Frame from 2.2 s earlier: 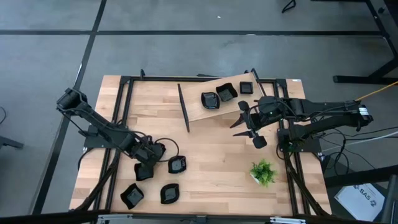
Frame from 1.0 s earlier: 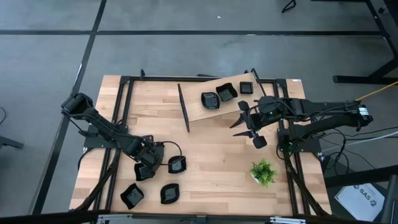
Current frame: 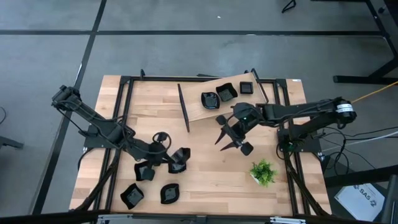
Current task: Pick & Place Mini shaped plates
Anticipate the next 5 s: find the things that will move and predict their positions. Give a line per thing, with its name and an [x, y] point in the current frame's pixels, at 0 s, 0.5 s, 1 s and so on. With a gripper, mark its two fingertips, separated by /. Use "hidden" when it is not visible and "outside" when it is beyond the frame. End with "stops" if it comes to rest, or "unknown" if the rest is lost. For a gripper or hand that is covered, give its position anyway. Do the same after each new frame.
black wavy square plate: [181, 156] [188, 157] [200, 152] [203, 151] [202, 152] [202, 151] [203, 148] [210, 135] [219, 115] [224, 100] [224, 92]
robot's left gripper: [175, 163]/[175, 163] [181, 164]/[181, 164] [193, 156]/[193, 156] [197, 156]/[197, 156] [196, 156]/[196, 156] [196, 156]/[196, 156] [199, 154]/[198, 157] [191, 143]/[189, 148] [182, 136]/[181, 141] stops
robot's right gripper: [220, 150]/[215, 144] [212, 153]/[207, 147] [212, 153]/[207, 147] [208, 153]/[204, 147] [206, 154]/[201, 148] [205, 156]/[203, 154] [205, 155]/[204, 155] [209, 143]/[209, 143] [218, 127]/[218, 126] [225, 101]/[225, 101] [225, 98]/[225, 98]

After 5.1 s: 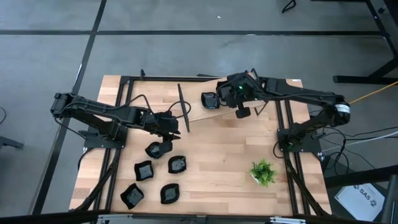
black leaf-shaped plate: [155, 150] [155, 150] [155, 150] [155, 150] hidden hidden hidden hidden hidden [185, 153] [187, 152]
robot's left gripper: [181, 134]/[181, 138] [181, 133]/[181, 137] [180, 134]/[181, 138] [177, 137]/[177, 140] [166, 150]/[166, 153] [164, 157]/[164, 161] [158, 157]/[159, 161] [159, 157]/[159, 159] [163, 155]/[163, 155] [177, 157]/[177, 157] [182, 162]/[182, 162]
robot's right gripper: [225, 97]/[225, 97] [226, 96]/[226, 94] [229, 97]/[228, 94] [231, 102]/[230, 96] [232, 117]/[230, 110] [233, 128]/[231, 123] [232, 128]/[231, 123] [232, 128]/[231, 123] [229, 126]/[227, 121] [222, 136]/[218, 131] [204, 147]/[200, 142]

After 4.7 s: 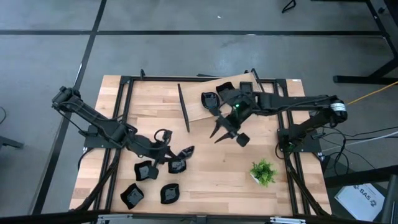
black leaf-shaped plate: [185, 153] [188, 152] [190, 151] [193, 147] [195, 143] [199, 138] [204, 130] [208, 123] [210, 103] [208, 100] [210, 99]
robot's left gripper: [181, 161]/[181, 161] [182, 163]/[182, 163] [185, 157]/[185, 157] [187, 153]/[187, 153] [190, 142]/[189, 148] [185, 134]/[185, 140] [179, 134]/[180, 140] stops
robot's right gripper: [215, 141]/[211, 136] [200, 148]/[196, 144] [202, 153]/[197, 148] [200, 151]/[199, 150] [200, 151]/[200, 150] [200, 145]/[200, 145] [202, 140]/[202, 140] [211, 129]/[211, 128] [211, 109]/[211, 109] [211, 105]/[211, 105] [206, 100]/[206, 100]

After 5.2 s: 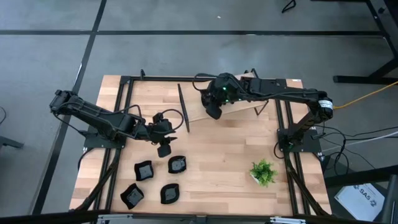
robot's left gripper: [176, 133]/[177, 138] [175, 133]/[176, 138] [174, 133]/[175, 138] [174, 133]/[175, 138] [173, 134]/[174, 139] [172, 136]/[174, 141] [172, 137]/[174, 142] [172, 141]/[173, 146] [166, 157]/[166, 162] [162, 164]/[163, 169] [153, 176]/[155, 181]
robot's right gripper: [206, 99]/[206, 98] [207, 97]/[207, 97] [207, 97]/[208, 96] [203, 97]/[205, 95] [206, 127]/[206, 124] [232, 146]/[231, 143] [246, 141]/[245, 138] [248, 133]/[248, 131] stops

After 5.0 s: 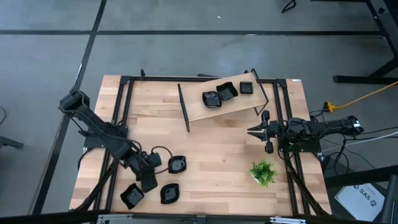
black wavy square plate: hidden hidden hidden hidden hidden hidden hidden [147, 159] [150, 158] [162, 151] [181, 136]
robot's left gripper: [153, 176]/[155, 181] [149, 179]/[150, 184] [146, 174]/[148, 179] [144, 171]/[146, 176] [143, 170]/[144, 174] [144, 173]/[144, 173] [147, 171]/[147, 171] [149, 167]/[149, 167] [150, 167]/[150, 167] [160, 160]/[160, 160] [173, 148]/[173, 148]

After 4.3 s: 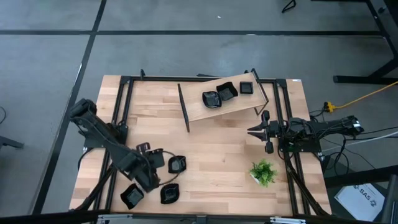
black wavy square plate: [155, 157] [174, 142] [192, 127] [207, 100] [218, 79] [223, 75] [223, 80] [223, 84] [224, 88] stops
robot's left gripper: [156, 166]/[156, 166] [168, 154]/[168, 154] [185, 138]/[185, 138] [207, 107]/[207, 107] [216, 89]/[216, 89] [227, 83]/[227, 83] [226, 89]/[226, 89] [224, 92]/[224, 92] [225, 94]/[225, 94] [227, 93]/[228, 94] [224, 89]/[226, 93]

